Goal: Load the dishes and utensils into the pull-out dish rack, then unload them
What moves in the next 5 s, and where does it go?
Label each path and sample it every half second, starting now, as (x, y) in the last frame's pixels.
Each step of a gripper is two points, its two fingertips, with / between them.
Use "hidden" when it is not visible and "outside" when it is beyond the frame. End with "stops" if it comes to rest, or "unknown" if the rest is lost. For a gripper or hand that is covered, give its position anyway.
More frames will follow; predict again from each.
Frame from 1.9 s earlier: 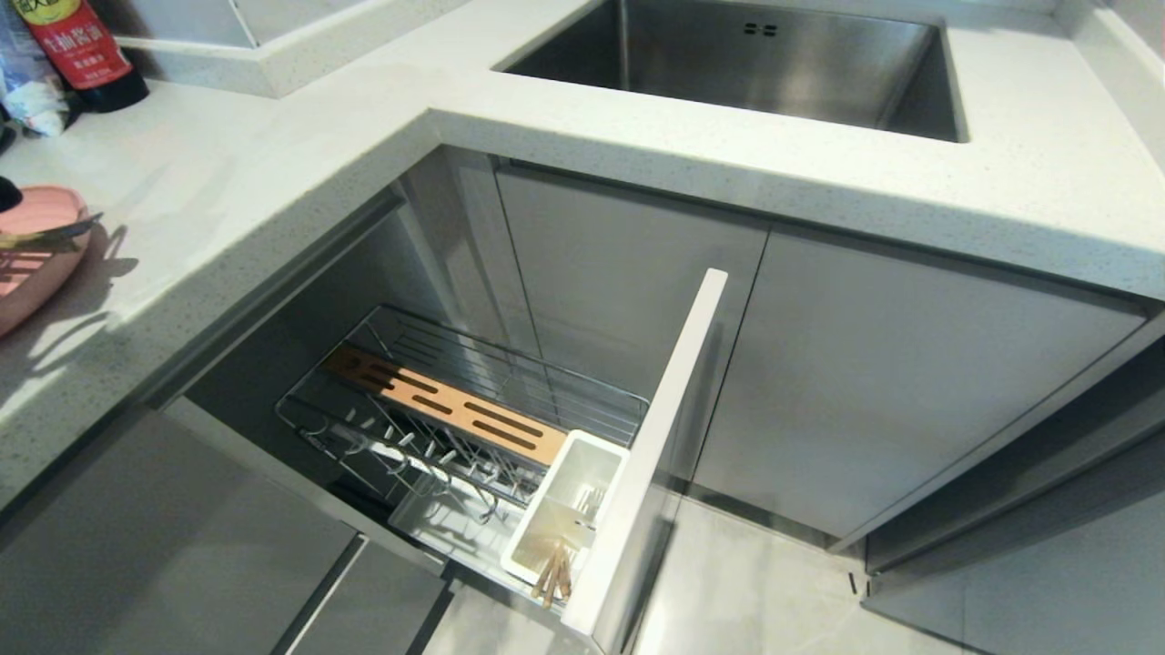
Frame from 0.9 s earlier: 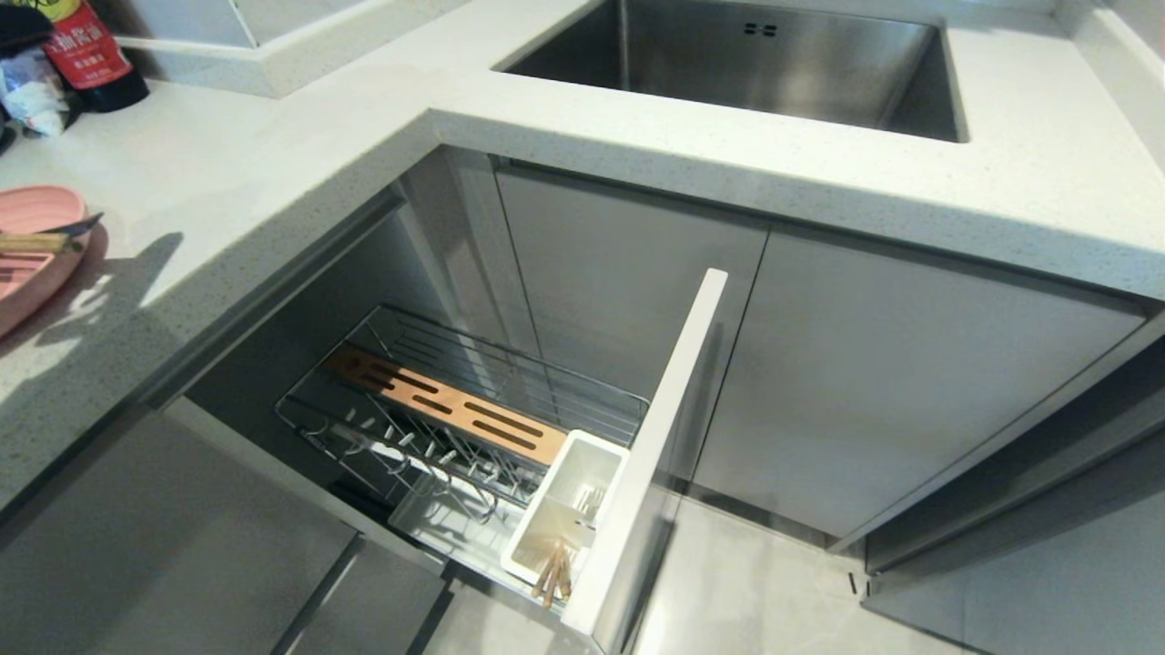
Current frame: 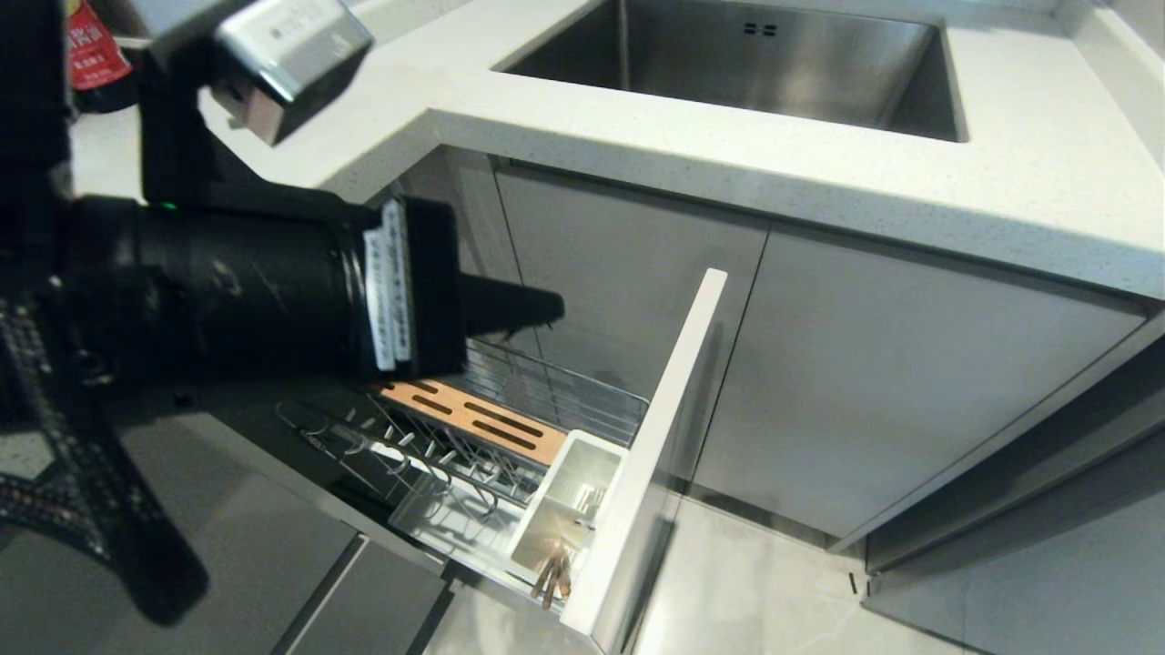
pull-out dish rack drawer with grey front: (524, 469) (524, 469) (524, 469) (521, 468) (504, 460) (477, 442) (450, 425) (423, 409) (397, 396) (372, 384) (357, 375)
robot's left gripper: (555, 314)/(557, 314) (640, 467)/(642, 467) (667, 522)/(669, 523) (656, 523)/(659, 524) (633, 505)/(635, 506) (585, 462)/(587, 463) (517, 419)/(519, 420) (439, 375)/(441, 376) (359, 343)/(361, 343) (349, 338)/(351, 339) (349, 337)/(351, 337)

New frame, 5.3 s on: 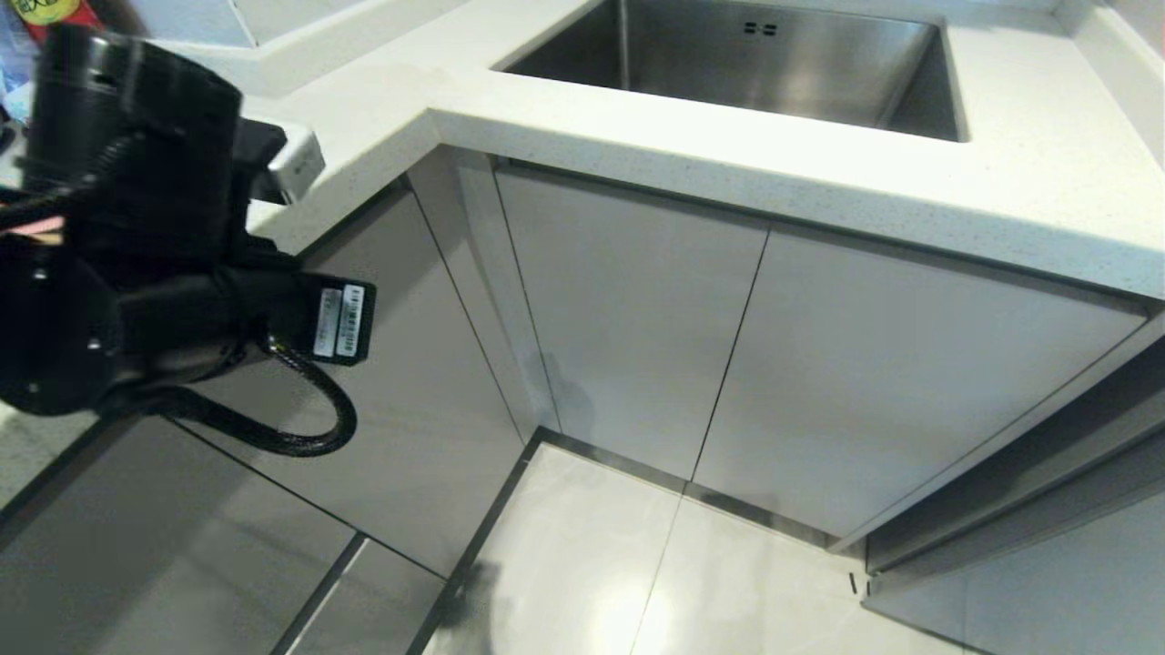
pull-out dish rack drawer with grey front: (357, 375) (357, 375) (357, 375) (357, 375) (358, 375) (360, 377) (362, 378) (386, 398) (410, 426) (428, 453) (441, 477)
robot's left gripper: (339, 304)/(341, 304) (64, 151)/(67, 152) outside outside outside outside outside stops

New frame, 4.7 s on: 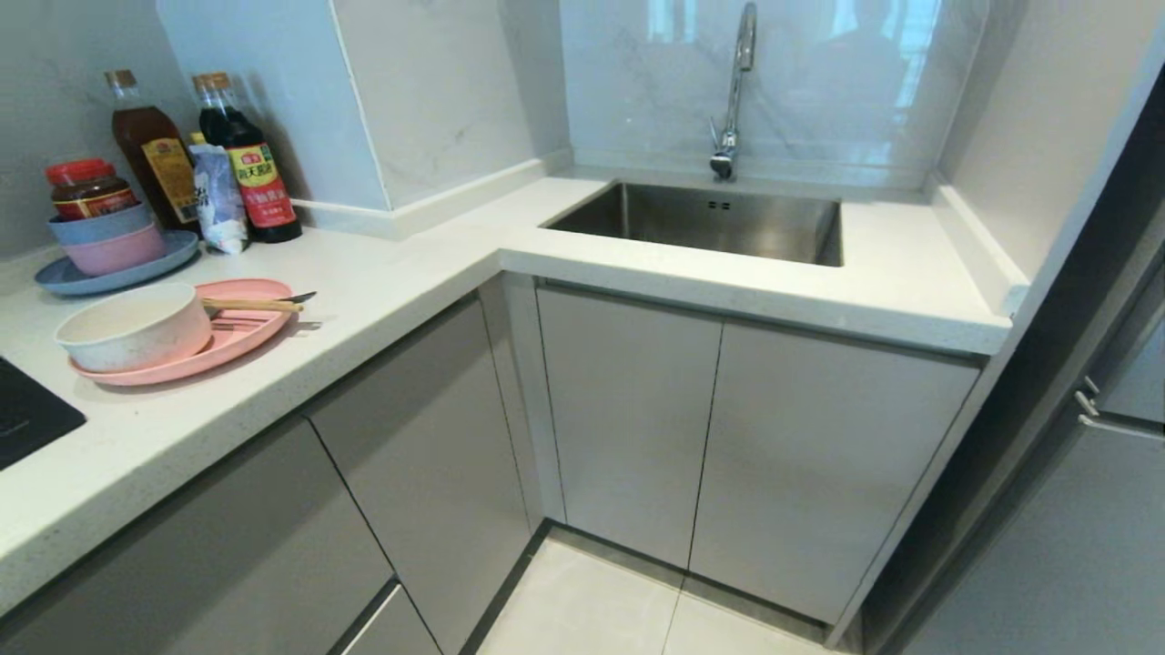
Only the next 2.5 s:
pull-out dish rack drawer with grey front: (433, 462) (445, 484) (450, 497) stops

